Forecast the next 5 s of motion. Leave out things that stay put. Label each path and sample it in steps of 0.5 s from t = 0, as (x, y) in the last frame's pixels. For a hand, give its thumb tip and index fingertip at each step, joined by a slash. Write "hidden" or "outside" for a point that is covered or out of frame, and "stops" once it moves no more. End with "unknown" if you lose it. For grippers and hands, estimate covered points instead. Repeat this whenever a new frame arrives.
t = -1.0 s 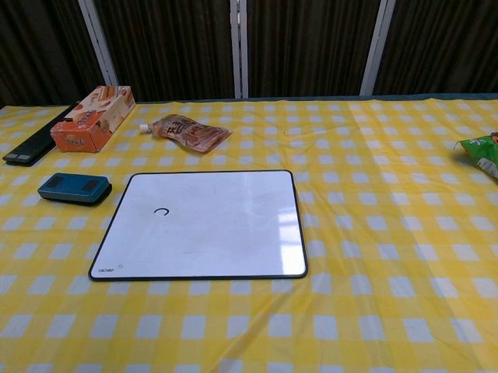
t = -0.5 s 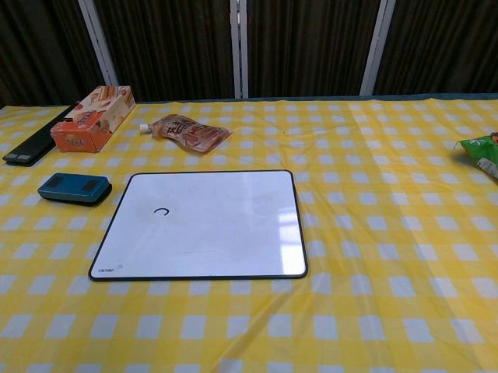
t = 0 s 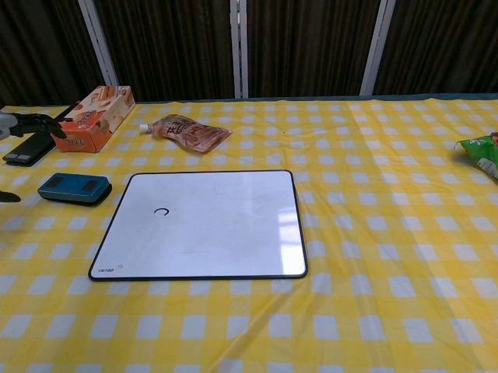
teal whiteboard eraser: (75, 189) (75, 189) (75, 189) (82, 173) (123, 178) (149, 186) (157, 193) (158, 198) (145, 195) (162, 205) (159, 198)
silver and black robot hand: (19, 200)/(65, 138) (68, 197)/(103, 158) (65, 202)/(95, 166) (75, 186)/(97, 158) (113, 188)/(138, 166) (137, 193)/(166, 176) (143, 197)/(174, 185) (143, 203)/(175, 191) (133, 202)/(163, 189) (149, 213)/(180, 199) (146, 207)/(177, 191)

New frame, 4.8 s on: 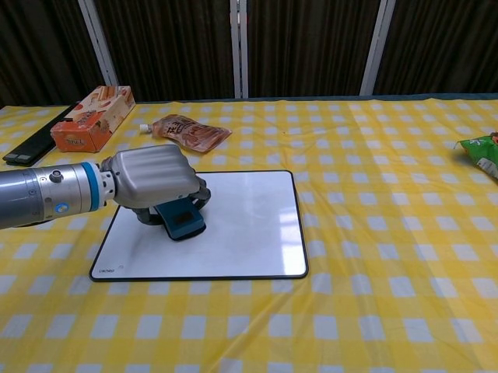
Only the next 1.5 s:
teal whiteboard eraser: (177, 214) (131, 175) (74, 173) (67, 186)
silver and black robot hand: (163, 221)/(195, 207) (120, 186)/(149, 169) (63, 185)/(92, 164) (51, 185)/(97, 131)

